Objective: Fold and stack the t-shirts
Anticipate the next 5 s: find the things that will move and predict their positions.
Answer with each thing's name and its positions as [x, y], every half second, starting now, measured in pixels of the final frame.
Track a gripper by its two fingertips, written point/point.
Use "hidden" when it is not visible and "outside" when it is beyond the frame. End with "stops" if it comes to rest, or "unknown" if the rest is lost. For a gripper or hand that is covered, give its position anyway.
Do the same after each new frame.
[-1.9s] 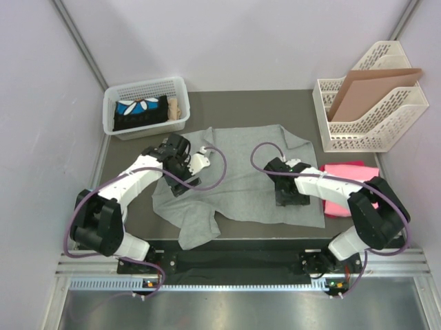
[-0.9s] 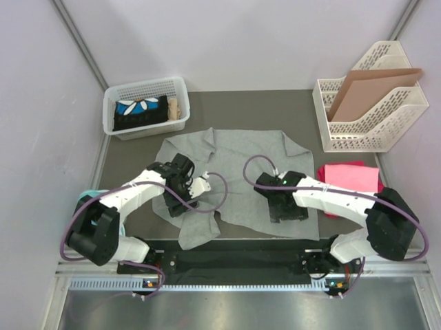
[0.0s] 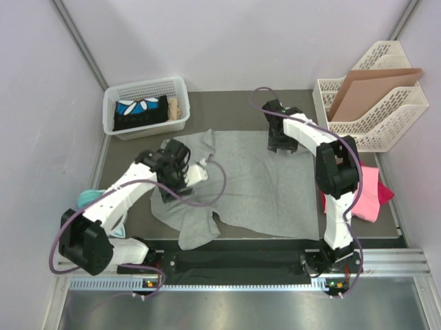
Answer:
robot's left gripper: [167, 184]/[171, 201] [187, 159]/[194, 174] [200, 144]/[209, 157] [202, 156]/[211, 168] [205, 156]/[211, 164] [207, 158]/[207, 158] [199, 147]/[199, 147] [182, 137]/[182, 137] [180, 138]/[180, 138] stops
robot's right gripper: [278, 151]/[292, 152] [286, 150]/[294, 150] [289, 150]/[291, 150] [290, 153]/[291, 153] [291, 154]/[291, 154] [291, 154]/[291, 154] [291, 150]/[291, 150] [290, 146]/[296, 146] [285, 146]/[295, 146] [288, 148]/[290, 148] [294, 147]/[294, 147]

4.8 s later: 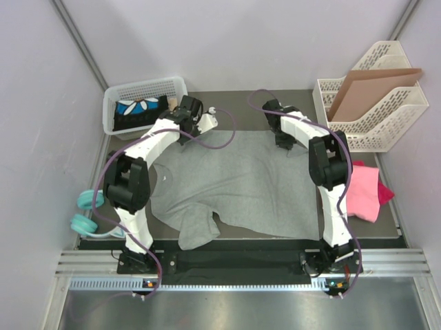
grey t-shirt: [236, 185] [236, 186] [236, 188] [236, 191] [235, 193] [235, 194] [235, 194] [235, 194] [235, 193] stops
robot's left gripper: [180, 138]/[180, 138] [168, 133]/[168, 133] [164, 135]/[164, 135] [162, 142]/[162, 142] [154, 162]/[157, 173] [154, 150]/[161, 170] [172, 147]/[180, 161] [169, 150]/[178, 162] [160, 145]/[168, 154] [157, 135]/[165, 143] [139, 129]/[152, 138]
robot's right gripper: [291, 148]/[291, 148] [302, 143]/[302, 143] [311, 152]/[312, 152] [312, 156]/[312, 156] [307, 175]/[316, 173] [293, 157]/[308, 156] [291, 167]/[299, 167] [292, 166]/[297, 166] [292, 166]/[295, 166] [291, 158]/[294, 158] [288, 142]/[292, 142]

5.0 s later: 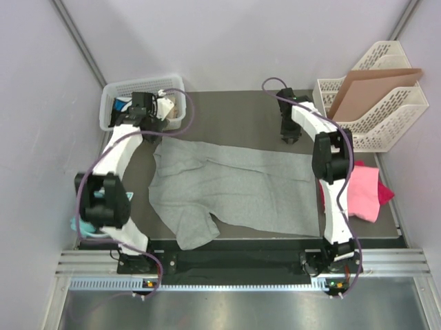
robot's left gripper: [139, 127]/[152, 137] [173, 158]/[181, 170] [171, 153]/[181, 165] [156, 149]/[168, 161] [162, 151]/[174, 162] [159, 154]/[171, 166] [159, 156]/[171, 168] [158, 156]/[170, 168] [157, 158]/[169, 170] [186, 160]/[195, 173] [189, 158]/[197, 167]
robot's right gripper: [288, 142]/[293, 142] [298, 154]/[304, 154] [297, 162]/[304, 162] [297, 146]/[302, 146] [300, 154]/[313, 155] [308, 154]/[321, 157] [313, 157]/[313, 157] [313, 149]/[314, 149] [305, 138]/[314, 140] [304, 126]/[323, 129] [288, 146]/[307, 146]

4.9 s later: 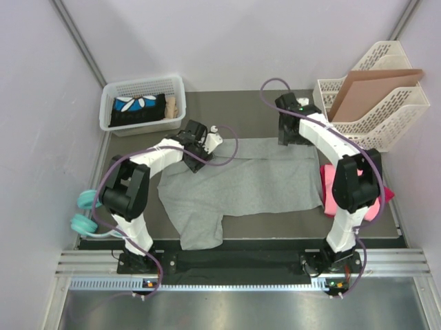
robot's left gripper: [190, 159]/[198, 169] [181, 145]/[191, 154] [175, 150]/[184, 158] [176, 151]/[186, 159] [176, 151]/[185, 160] [175, 149]/[185, 157] [181, 157]/[190, 166] [185, 169]/[192, 180] [185, 163]/[193, 173] [183, 171]/[193, 185] [179, 212]/[182, 230]
robot's right gripper: [289, 143]/[308, 144] [286, 150]/[304, 150] [286, 152]/[304, 152] [287, 154]/[304, 154] [287, 155]/[304, 154] [288, 158]/[304, 158] [287, 155]/[303, 155] [287, 155]/[303, 155] [286, 155]/[302, 155] [284, 177]/[304, 177] [291, 196]/[311, 201]

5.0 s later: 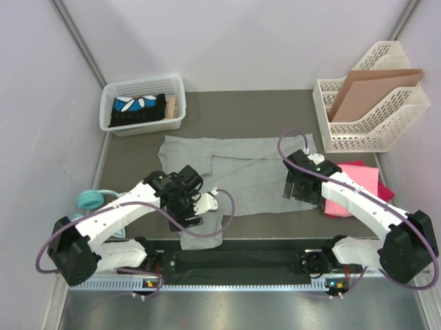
robot's left gripper: [179, 214]/[181, 231] [178, 226]/[176, 246] [188, 225]/[185, 244] [187, 233]/[184, 247] [188, 242]/[188, 244] [188, 228]/[188, 228] [168, 209]/[168, 209] [154, 207]/[154, 207] stops
robot's right gripper: [291, 196]/[312, 201] [293, 199]/[315, 204] [295, 201]/[317, 207] [295, 201]/[317, 208] [295, 202]/[317, 208] [295, 202]/[316, 208] [295, 201]/[318, 208] [295, 206]/[316, 212] [298, 209]/[314, 213] [299, 209]/[313, 213] [303, 210]/[303, 210]

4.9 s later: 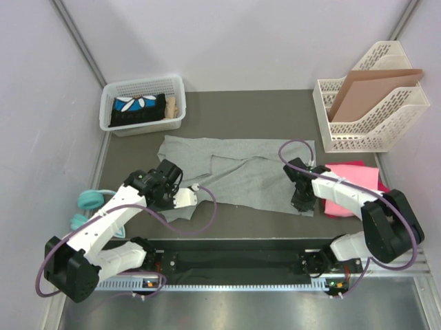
grey t-shirt: [236, 176] [236, 178] [236, 178] [238, 173] [238, 169] [238, 168] [238, 166] stops
robot's left gripper: [155, 206]/[155, 206] [156, 203]/[156, 203] [159, 196]/[159, 196] [171, 170]/[171, 170] [174, 148]/[174, 148] [176, 141]/[176, 141] [180, 136]/[180, 136] [179, 129]/[179, 129] [177, 128]/[177, 128] [177, 126]/[177, 134] [166, 132]/[168, 155]
robot's right gripper: [302, 209]/[302, 209] [310, 210]/[310, 210] [311, 206]/[311, 207] [315, 189]/[315, 189] [315, 184]/[315, 184] [313, 179]/[313, 179] [311, 170]/[311, 170] [310, 168]/[310, 168] [300, 159]/[318, 162] [301, 165]/[320, 168] [295, 193]/[314, 195]

